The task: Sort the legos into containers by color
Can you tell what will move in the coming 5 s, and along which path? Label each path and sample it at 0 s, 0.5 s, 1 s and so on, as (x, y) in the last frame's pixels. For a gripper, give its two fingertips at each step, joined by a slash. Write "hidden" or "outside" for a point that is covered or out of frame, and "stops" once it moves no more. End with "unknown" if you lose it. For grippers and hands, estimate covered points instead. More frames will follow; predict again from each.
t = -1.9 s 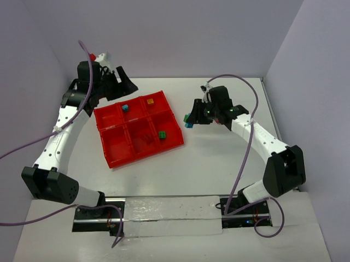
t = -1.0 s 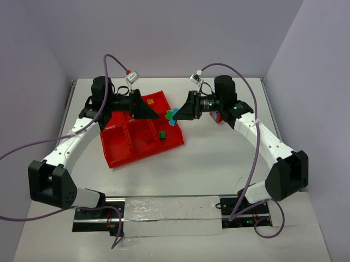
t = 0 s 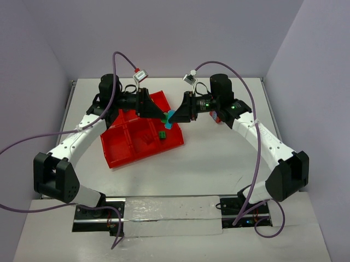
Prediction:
long blue lego brick: (170, 120) (170, 121) (170, 122) (177, 121) (197, 111) (201, 111) (200, 112) (160, 122) (126, 118) (132, 112) (134, 112)
robot's left gripper: (165, 115)/(165, 116) (167, 117)/(167, 118) (167, 119)/(167, 120) (162, 117)/(162, 118) (164, 116)/(168, 115) (159, 122)/(164, 121) (157, 119)/(169, 117) (117, 85)/(130, 79) (100, 81)/(115, 74) (102, 88)/(116, 80) (104, 88)/(117, 81)
robot's right gripper: (168, 121)/(170, 119) (168, 122)/(170, 120) (170, 123)/(171, 122) (176, 121)/(178, 120) (196, 111)/(200, 112) (199, 110)/(204, 112) (199, 112)/(204, 113) (156, 124)/(161, 123) (120, 120)/(126, 119) (129, 109)/(135, 110) (129, 106)/(141, 107)

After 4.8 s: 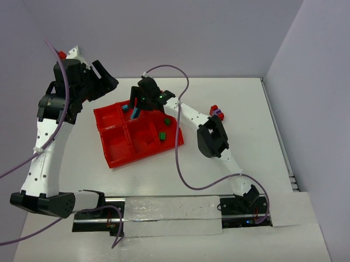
purple lego with blue flower: (217, 115) hidden (217, 115) (217, 115) (216, 115) (216, 114) (201, 106) (177, 115) (167, 121) (166, 123) (165, 122)
red lego brick: (214, 110) hidden (214, 110) (214, 110) (214, 110) (213, 110) (199, 101) (174, 107) (165, 112) stops
red lego brick: (219, 118) hidden (219, 118) (219, 118) (219, 118) (218, 117) (204, 111) (182, 119) hidden hidden hidden
robot's left gripper: (103, 88)/(117, 81) (106, 90)/(119, 83) (110, 90)/(123, 83) (112, 90)/(125, 84) (113, 91)/(126, 84) (114, 91)/(126, 85) (127, 92)/(138, 88) (148, 101)/(150, 104) (156, 111)/(156, 115) (161, 115)/(159, 118) (160, 116)/(160, 118)
robot's right gripper: (129, 107)/(141, 109) (147, 94)/(161, 95) (216, 105)/(231, 110) (210, 109)/(226, 107) (212, 118)/(225, 116) (215, 118)/(221, 117) (199, 107)/(205, 107) (174, 119)/(177, 117) (170, 126)/(171, 123) (169, 129)/(170, 125) (169, 129)/(170, 126)

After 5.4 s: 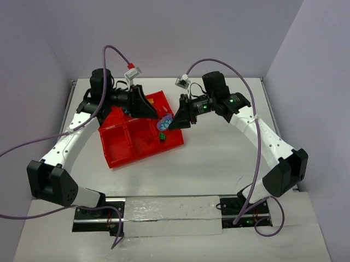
purple lego with blue flower: (165, 122) (169, 126) (182, 127) (182, 124) (180, 124) (177, 124) (171, 126) (168, 129) stops
red lego brick: (162, 112) (151, 109) (135, 121) (135, 127) (136, 138) stops
robot's left gripper: (159, 113)/(158, 115) (149, 102)/(149, 103) (134, 122)/(139, 120) (133, 127)/(139, 125) (133, 120)/(147, 116) (161, 111)/(164, 113) (165, 120)/(165, 123) (167, 126)/(166, 129) (168, 128)/(166, 130) (169, 128)/(168, 129) (170, 128)/(169, 130)
robot's right gripper: (169, 128)/(170, 125) (171, 132)/(172, 129) (184, 132)/(188, 131) (184, 129)/(188, 128) (183, 128)/(187, 127) (179, 130)/(182, 127) (173, 135)/(175, 132) stops

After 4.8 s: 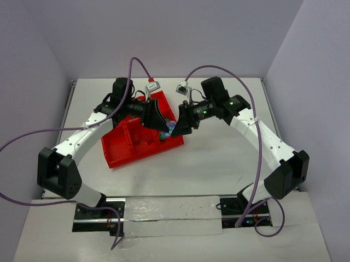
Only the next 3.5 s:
purple lego with blue flower: (169, 129) (169, 129) (167, 126) (163, 122) (143, 113) (114, 138) (115, 151) (116, 139)
red lego brick: hidden hidden (176, 132) (175, 133) (173, 133) (157, 127) (142, 126) (144, 133)
robot's left gripper: (170, 128)/(169, 130) (169, 128)/(169, 129) (169, 125)/(168, 126) (164, 120)/(163, 121) (139, 113)/(143, 112) (110, 143)/(115, 139) (104, 148)/(117, 139) (96, 119)/(112, 109)
robot's right gripper: (171, 134)/(174, 130) (172, 135)/(175, 131) (173, 134)/(174, 131) (173, 137)/(175, 134) (173, 133)/(176, 131) (151, 127)/(156, 126) (138, 127)/(145, 126) (139, 119)/(155, 116)

